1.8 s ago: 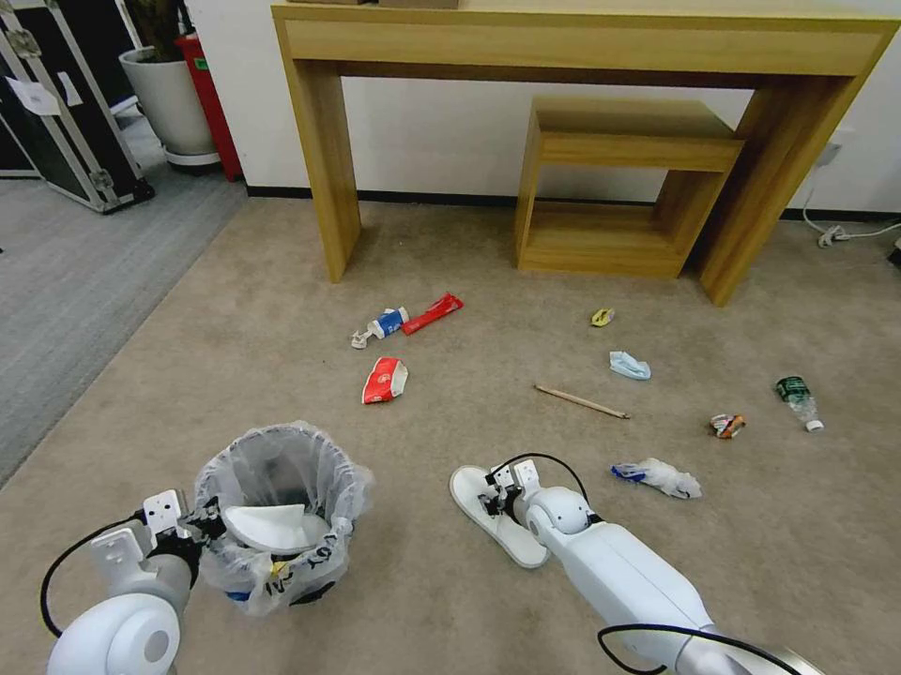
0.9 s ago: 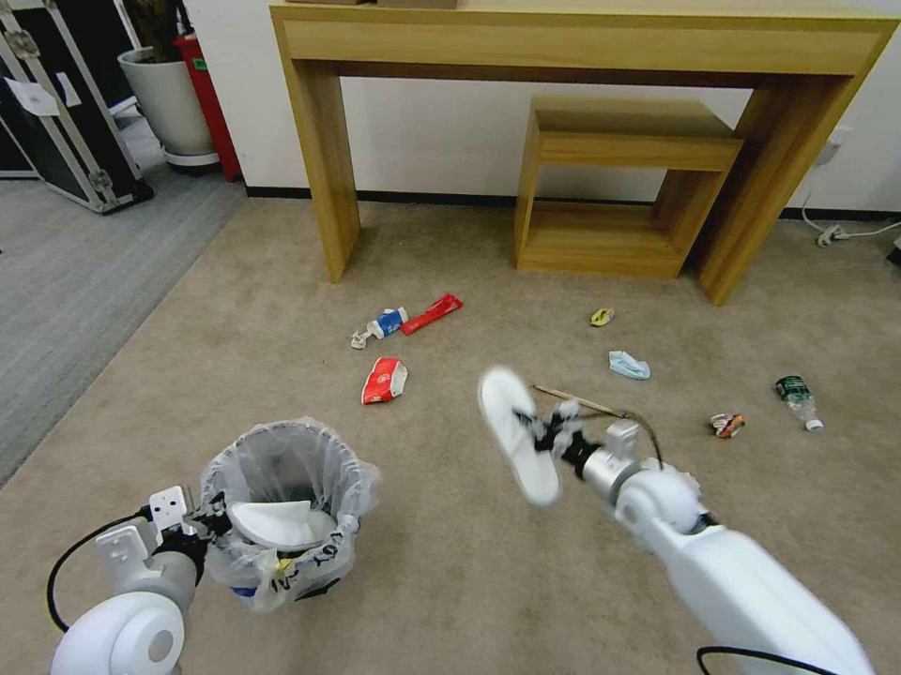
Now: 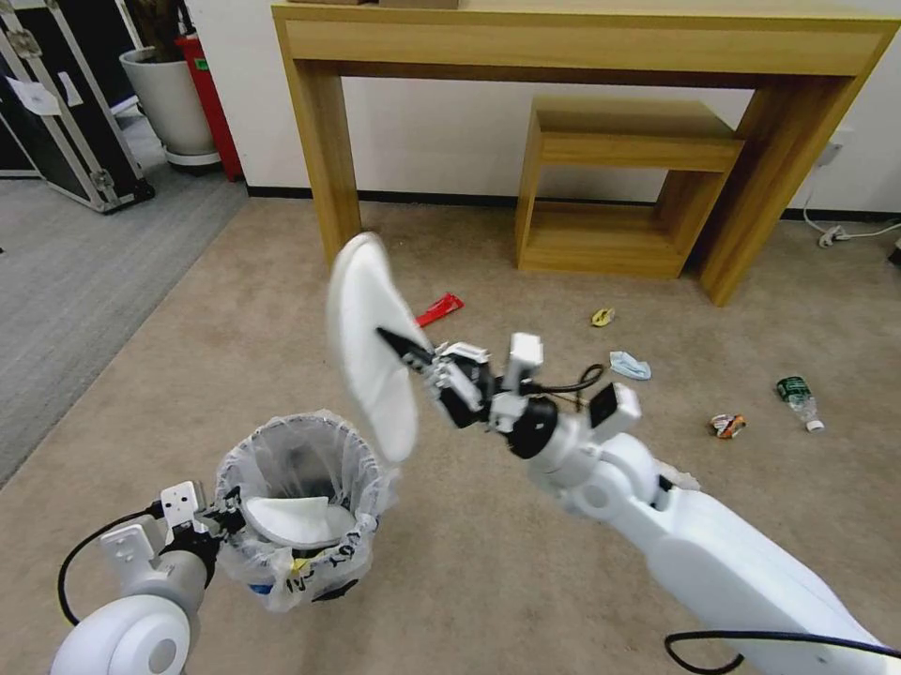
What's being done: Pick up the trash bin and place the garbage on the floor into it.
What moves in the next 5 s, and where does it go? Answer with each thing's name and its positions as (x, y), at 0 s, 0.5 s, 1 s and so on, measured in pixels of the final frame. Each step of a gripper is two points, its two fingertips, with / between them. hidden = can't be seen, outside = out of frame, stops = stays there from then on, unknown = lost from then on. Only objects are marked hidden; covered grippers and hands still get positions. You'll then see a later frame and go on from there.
white slipper: (373, 346) (277, 405) (263, 438) (276, 444) (296, 481) (298, 482) (294, 475) (301, 476) (308, 477) stops
flattened red paper cup: hidden (384, 380) (384, 380) (384, 380) (384, 380) (384, 380) (384, 380) (384, 380) (384, 380) (391, 380) (425, 380)
crushed blue and white paper cup: hidden (389, 322) (389, 322) (389, 322) (389, 322) (389, 322) (389, 322) (389, 322) (389, 322) (394, 322) (424, 321)
small crumpled white wrapper: hidden (360, 339) (360, 339) (360, 339) (360, 339) (360, 339) (360, 339) (360, 339) (360, 339) (366, 339) (397, 338)
robot's left gripper: (238, 492)/(239, 492) (239, 491)/(240, 491) (234, 491)/(235, 491) (234, 491)/(235, 490) (232, 491)/(233, 491) (228, 493)/(229, 492) (223, 483)/(224, 483) stops
robot's right gripper: (378, 334)/(378, 335) (271, 392)/(271, 393) (259, 428)/(259, 428) (274, 432)/(274, 433) (286, 422)/(276, 444) (421, 303)/(383, 334) (649, 246)/(592, 250) (729, 318)/(664, 315) (699, 373)/(637, 367) (691, 375)/(630, 369) (685, 375)/(631, 370)

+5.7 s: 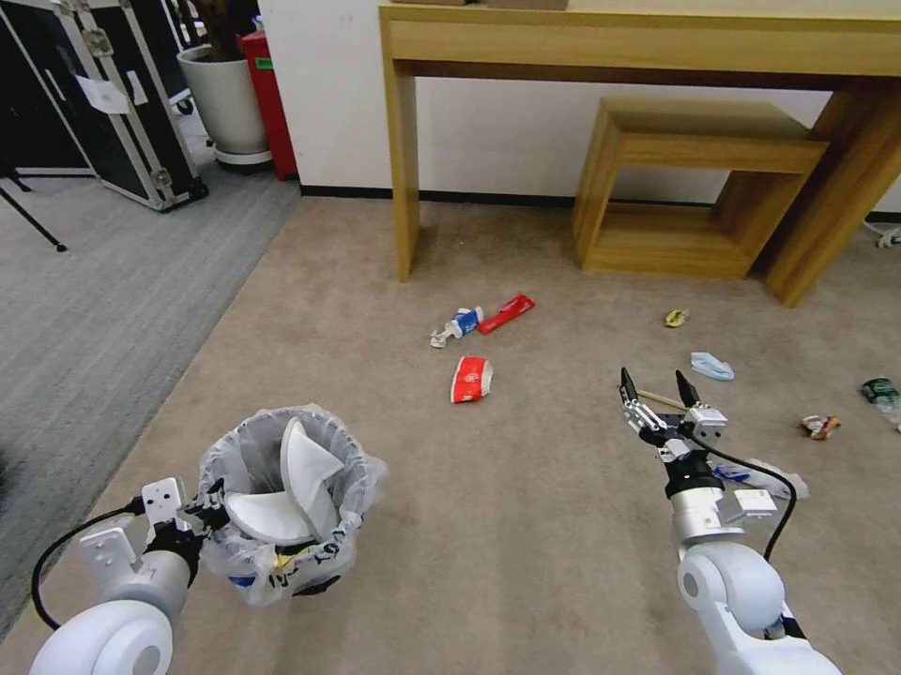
flattened red paper cup: (472, 380) (469, 380) (467, 390) (468, 416) (470, 447) (471, 479) (469, 494) stops
crushed blue and white paper cup: (465, 321) (462, 322) (460, 329) (461, 349) (462, 373) (462, 396) (461, 408) stops
small crumpled white wrapper: (439, 337) (437, 339) (436, 347) (435, 368) (435, 392) (434, 418) (431, 431) stops
robot's right gripper: (681, 375)/(626, 372) (680, 373)/(618, 372) (675, 372)/(614, 374) (668, 372)/(609, 374) (663, 373)/(604, 375) (658, 373)/(600, 375) (641, 376)/(583, 373) (589, 427)/(540, 415) (525, 498)/(478, 492) (504, 510)/(459, 506) (500, 496)/(473, 495)

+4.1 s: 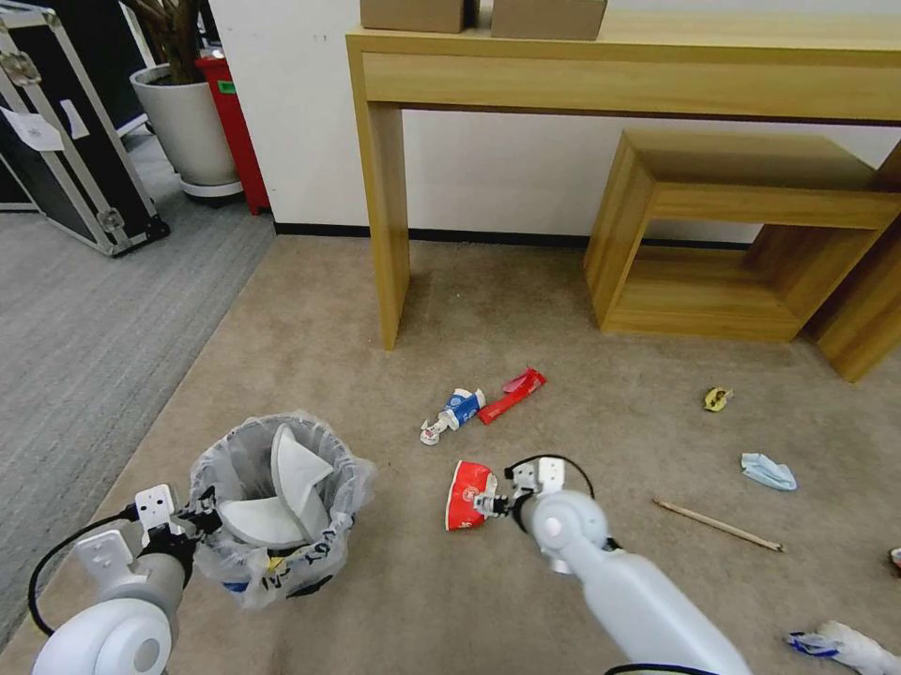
flattened red paper cup: (470, 495) (471, 494) (473, 494) (484, 478) (486, 357) (399, 338) (343, 386) (300, 443) (272, 468) (282, 471) (290, 478)
robot's left gripper: (212, 491)/(212, 491) (209, 494)/(210, 493) (213, 494)/(214, 494) (214, 494)/(215, 494) (218, 491)/(219, 490) (223, 484)/(224, 483) (225, 484)/(226, 484) (225, 481)/(226, 480) stops
robot's right gripper: (519, 506)/(472, 500) (505, 507)/(460, 503) (498, 496)/(474, 495) (492, 487)/(491, 487) (509, 358)/(508, 358) (422, 329)/(422, 329) (353, 381)/(353, 381) (312, 431)/(312, 431) (283, 461)/(282, 461) (296, 443)/(284, 461) (304, 384)/(264, 428)

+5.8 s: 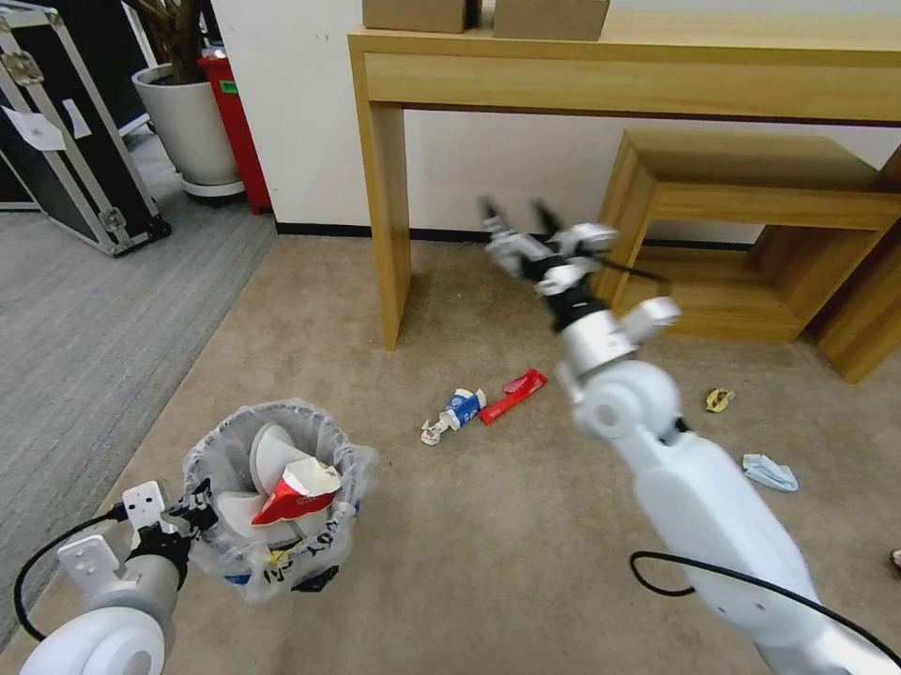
crushed blue and white paper cup: (462, 409) (462, 409) (462, 409) (462, 409) (463, 414) (462, 428) (462, 445) (463, 462) (462, 487) stops
small crumpled white wrapper: (432, 432) (432, 432) (432, 432) (432, 432) (433, 437) (432, 453) (431, 473) (431, 491) (429, 519) stops
robot's right gripper: (533, 202)/(482, 200) (718, 252)/(656, 248) (698, 365)/(636, 353) (695, 370)/(632, 359) (685, 370)/(626, 363) (682, 369)/(623, 363) (680, 368)/(622, 362) (677, 367)/(621, 362) (675, 368)/(619, 363) (642, 389)/(585, 378) (548, 452)/(503, 429)

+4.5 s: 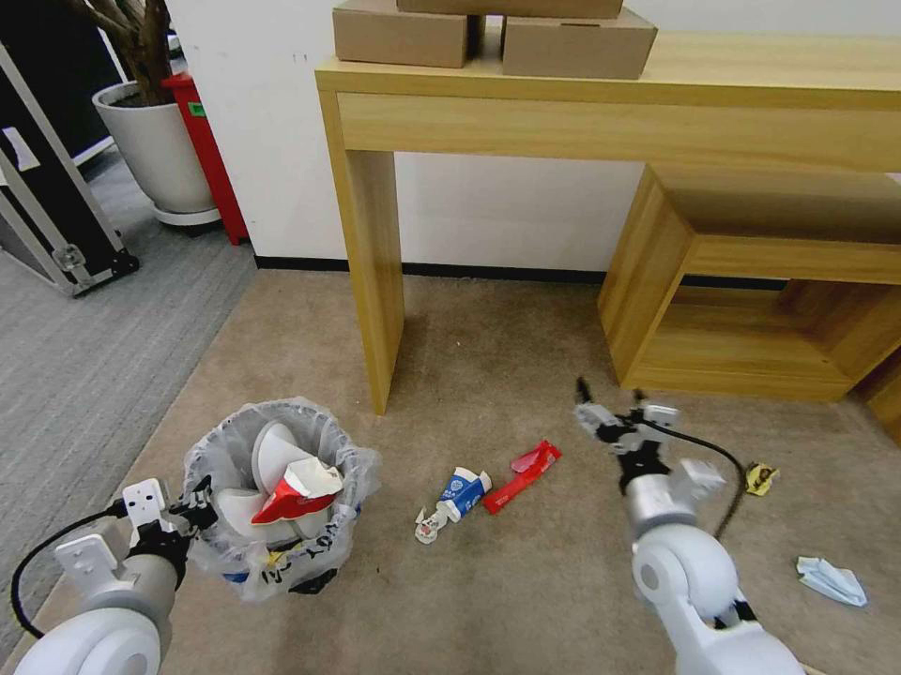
crushed blue and white paper cup: (463, 494) (463, 494) (463, 494) (463, 494) (463, 494) (466, 495) (450, 432) (430, 353) (366, 382) (290, 437) (256, 474)
robot's right gripper: (642, 389)/(585, 378) (548, 452)/(503, 429) (508, 503)/(466, 481) (485, 503)/(449, 487) (473, 501)/(457, 495) (470, 498)/(468, 497) (478, 457)/(478, 457) (462, 343)/(462, 343) (344, 386)/(343, 386) (298, 436)/(298, 437) (268, 469)/(268, 469)

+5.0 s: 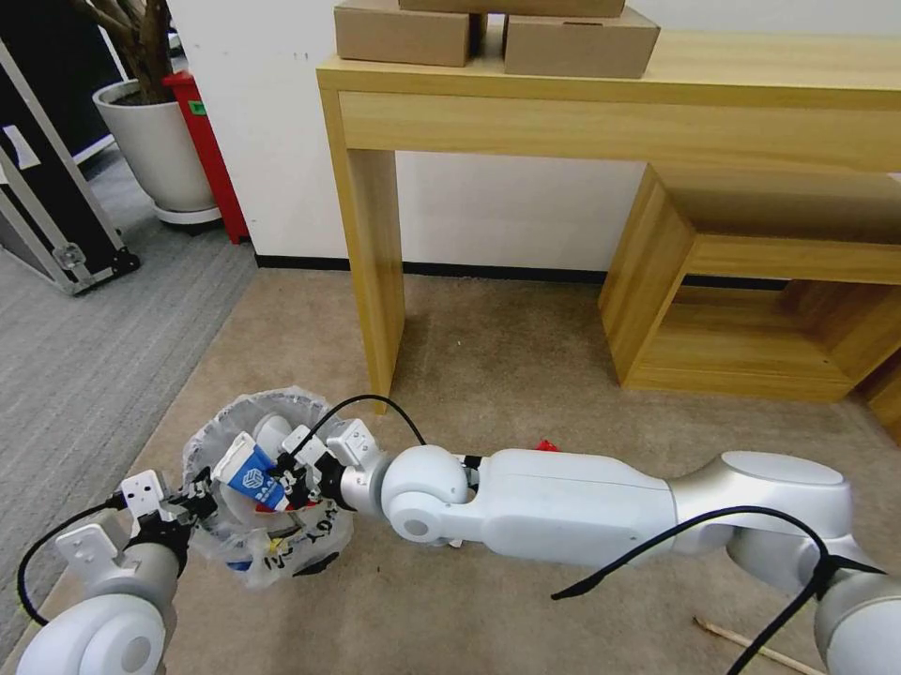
flattened red paper cup: (291, 488) (296, 495) (294, 499) (293, 502) stops
crushed blue and white paper cup: (256, 474) (263, 458) (276, 474) (273, 471) (276, 474) (278, 476) stops
robot's right gripper: (268, 469)/(268, 469) (278, 448)/(268, 457) (289, 390)/(244, 420) (410, 297)/(359, 313) (487, 323)/(444, 347) (516, 428)/(481, 465) (505, 488)/(467, 520) (495, 509)/(458, 541) (470, 515)/(435, 548) (454, 519)/(425, 546) (449, 519)/(424, 543)

